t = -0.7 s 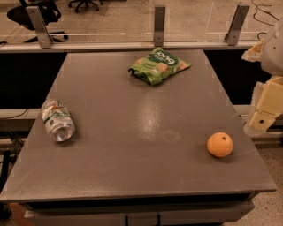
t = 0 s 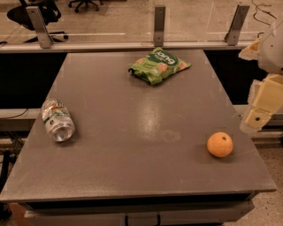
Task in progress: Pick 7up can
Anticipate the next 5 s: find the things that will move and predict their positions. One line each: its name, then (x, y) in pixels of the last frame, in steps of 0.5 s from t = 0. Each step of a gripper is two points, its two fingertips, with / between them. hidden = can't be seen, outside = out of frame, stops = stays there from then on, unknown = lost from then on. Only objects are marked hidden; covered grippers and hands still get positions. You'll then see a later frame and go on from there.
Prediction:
silver and green 7up can: (58, 120) (58, 120) (58, 120) (58, 120) (58, 120) (58, 120) (58, 120) (58, 120) (58, 120) (55, 118) (67, 105)
robot gripper: (247, 129)/(241, 56) (193, 118)/(193, 55) (158, 112)/(164, 56) (132, 110)/(143, 57) (107, 107)/(122, 58) (77, 112)/(99, 66) (47, 118)/(77, 74) (38, 125)/(69, 86) (35, 129)/(67, 97) (43, 128)/(64, 108) (60, 116)/(75, 99)

